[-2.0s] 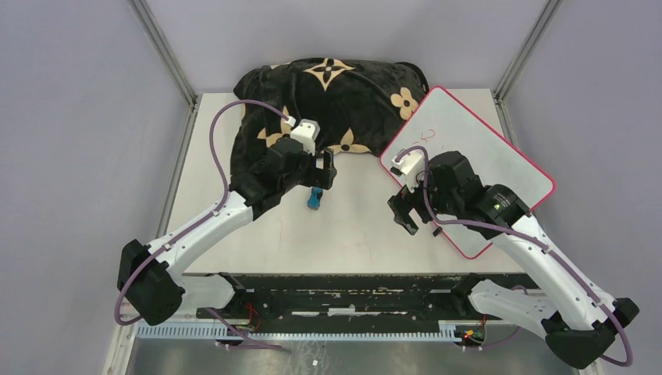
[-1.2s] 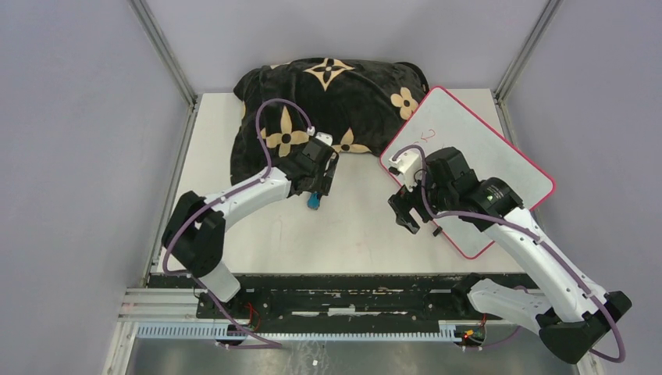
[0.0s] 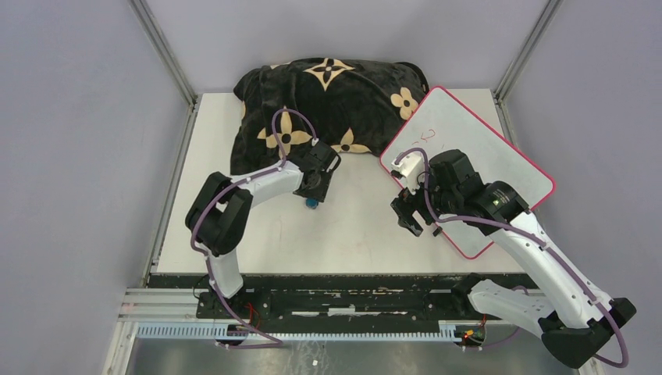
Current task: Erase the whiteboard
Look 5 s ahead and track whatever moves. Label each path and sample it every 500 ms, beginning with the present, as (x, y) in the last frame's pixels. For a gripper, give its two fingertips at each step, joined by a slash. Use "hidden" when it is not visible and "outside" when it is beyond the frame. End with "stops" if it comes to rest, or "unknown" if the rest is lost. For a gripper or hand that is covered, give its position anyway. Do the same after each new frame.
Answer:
blue eraser: (313, 198) (313, 198) (324, 190) (343, 168) (370, 177) (373, 175) (370, 184) (373, 182) (380, 181) (392, 175) (402, 166)
robot's left gripper: (305, 195)/(319, 199) (310, 197)/(319, 199) (323, 193)/(324, 193) (345, 170)/(346, 171) (369, 177)/(370, 177) (373, 176)/(374, 176) (368, 185)/(369, 185) (372, 182)/(373, 183) (381, 182)/(382, 183) (392, 180)/(392, 180) (406, 168)/(407, 169)
robot's right gripper: (400, 221)/(416, 198) (400, 221)/(417, 198) (413, 214)/(432, 193) (464, 193)/(494, 175) (485, 193)/(519, 178) (481, 172)/(515, 157) (514, 129)/(551, 119) (542, 156)/(570, 156) (549, 169)/(571, 167) (544, 182)/(565, 178) (535, 188)/(554, 184)

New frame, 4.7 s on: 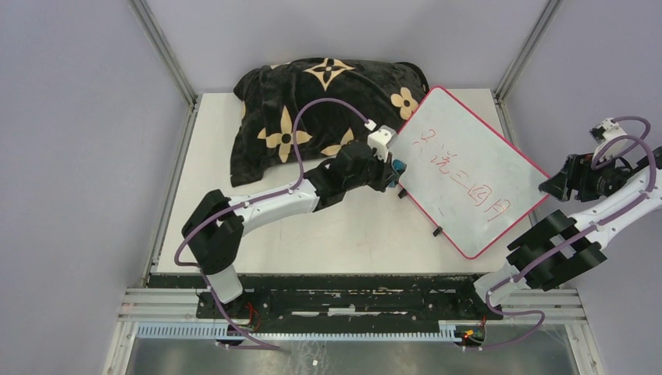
blue eraser: (395, 172) (405, 164) (415, 157) (423, 151) (421, 138) (416, 124) (429, 127) (443, 134) (430, 129) (423, 134) (444, 155)
robot's left gripper: (396, 174)/(397, 174) (408, 167)/(409, 168) (416, 159)/(416, 159) (425, 152)/(426, 152) (421, 141)/(422, 142) (417, 124)/(418, 125) (426, 126)/(427, 126) (451, 142)/(452, 142) (432, 129)/(433, 130) (416, 130)/(416, 130) (454, 165)/(455, 165)
robot's right gripper: (541, 185)/(561, 181) (534, 187)/(552, 184) (533, 186)/(546, 183) (536, 185)/(542, 184) stops

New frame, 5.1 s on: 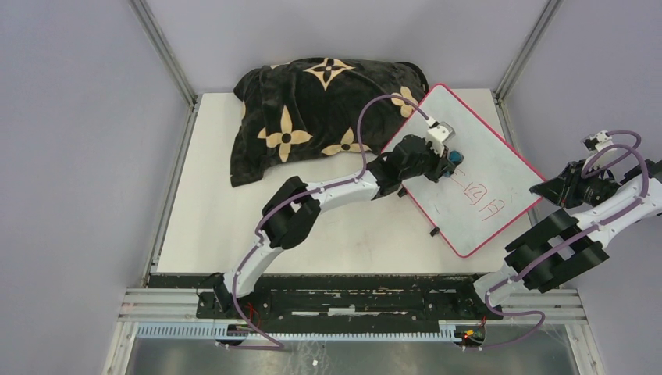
blue eraser: (452, 163) (411, 138) (416, 143) (418, 155) (403, 149) (429, 148) (446, 147) (425, 131) (440, 145) (470, 181) (448, 173)
robot's left gripper: (451, 164)/(452, 164) (406, 140)/(407, 140) (418, 144)/(418, 145) (433, 168)/(434, 169) (390, 140)/(390, 141) (429, 155)/(429, 155) (447, 148)/(448, 149) (418, 128)/(419, 128) (430, 142)/(431, 143) (488, 203)/(489, 204) (445, 172)/(446, 173)

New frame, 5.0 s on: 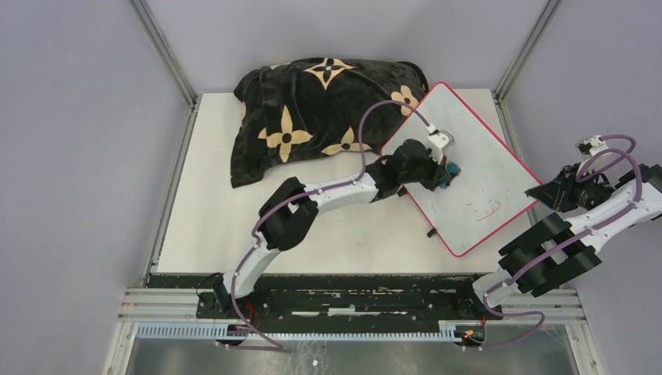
blue eraser: (449, 174) (430, 155) (486, 189) (455, 150) (450, 152) (476, 204) (491, 237) (480, 214) (481, 209) (490, 216) (489, 210)
robot's left gripper: (448, 175)/(449, 176) (434, 159)/(435, 159) (492, 196)/(493, 197) (454, 148)/(454, 149) (445, 153)/(446, 154) (494, 225)/(494, 226) (488, 236)/(489, 237) (468, 205)/(468, 206) (479, 215)/(479, 216) (489, 217)/(490, 218) (485, 211)/(486, 212)

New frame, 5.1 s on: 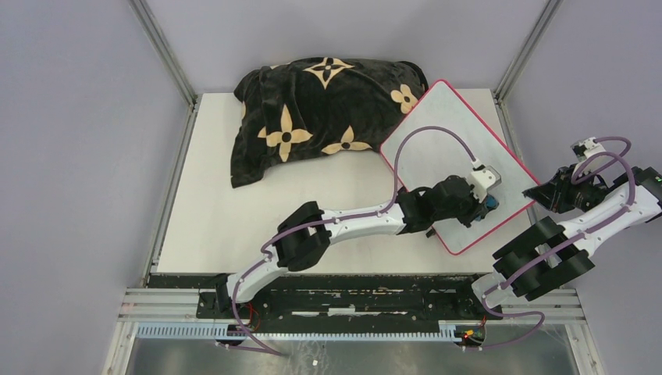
blue eraser: (487, 207) (465, 175) (489, 207) (494, 207) (471, 183) (480, 202) (485, 216) (451, 193) (437, 179) (475, 203) (468, 184)
robot's left gripper: (483, 205)/(484, 206) (460, 174)/(461, 175) (488, 211)/(489, 212) (490, 207)/(491, 208) (470, 184)/(471, 185) (472, 195)/(473, 196) (483, 217)/(483, 218) (451, 194)/(452, 195) (436, 181)/(437, 181) (481, 208)/(482, 209) (469, 189)/(470, 190)

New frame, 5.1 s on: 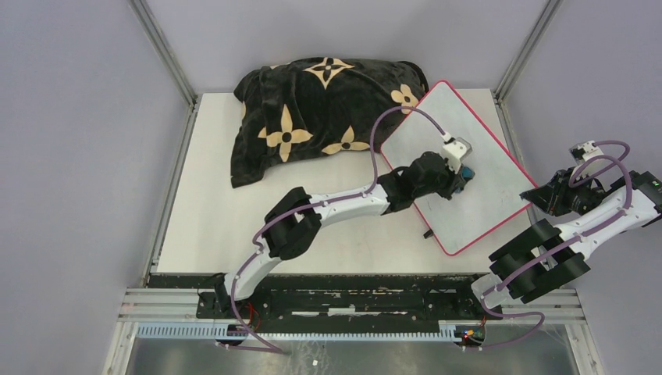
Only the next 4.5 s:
blue eraser: (463, 177) (421, 159) (392, 170) (353, 178) (312, 183) (299, 194) (298, 205) stops
robot's left gripper: (461, 179)/(462, 180) (417, 166)/(418, 167) (393, 163)/(394, 164) (353, 172)/(355, 173) (307, 183)/(313, 185) (291, 185)/(303, 186) (281, 185)/(297, 186) (243, 169)/(265, 163) (230, 176)/(252, 166) (233, 176)/(255, 166)
robot's right gripper: (525, 193)/(527, 193) (524, 193)/(527, 193) (530, 193)/(534, 192) (532, 180)/(559, 174) (482, 172)/(504, 159) (392, 190)/(407, 177) (362, 199)/(377, 181) (354, 200)/(370, 180) (346, 206)/(361, 186) (344, 205)/(359, 185)

